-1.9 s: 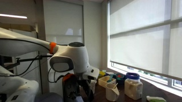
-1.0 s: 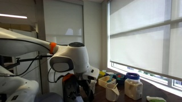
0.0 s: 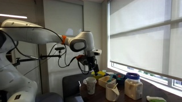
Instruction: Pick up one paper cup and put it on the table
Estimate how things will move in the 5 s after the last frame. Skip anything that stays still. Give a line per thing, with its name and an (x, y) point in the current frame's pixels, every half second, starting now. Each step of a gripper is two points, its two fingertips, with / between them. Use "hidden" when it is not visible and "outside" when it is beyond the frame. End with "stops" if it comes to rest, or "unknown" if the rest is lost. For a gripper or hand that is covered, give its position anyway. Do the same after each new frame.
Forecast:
patterned white paper cup: (91, 85) (91, 85) (91, 85) (91, 85) (90, 86) (90, 86) (96, 84) (101, 83) stops
patterned white paper cup: (91, 87) (91, 87) (91, 87) (91, 87) (90, 87) (90, 87) (97, 86) (102, 87) (102, 86) stops
gripper: (97, 75)/(92, 71) (93, 81)/(90, 78) (91, 83)/(89, 80) (91, 83)/(90, 81) (91, 84)/(91, 82) (92, 82)/(92, 82) (98, 80)/(98, 79) (99, 75)/(99, 75) (98, 73)/(98, 73) (100, 77)/(100, 77) (104, 77)/(104, 77)

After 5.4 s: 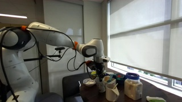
patterned white paper cup: (101, 84) (100, 84) (98, 85) (98, 83) (99, 79) (101, 70) (103, 65) (108, 69) (116, 87) (122, 99) (125, 101)
gripper: (101, 81)/(101, 81) (98, 82)/(98, 82) (99, 79)/(99, 79) (98, 78)/(98, 78) (100, 74)/(100, 74) (101, 65)/(101, 65) (103, 61)/(103, 61) (106, 64)/(106, 64) (113, 82)/(113, 81) outside outside

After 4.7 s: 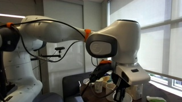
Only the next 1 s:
patterned white paper cup: (123, 101) (126, 101) (130, 101)
gripper: outside (124, 101)/(125, 101) (127, 99)/(127, 99)

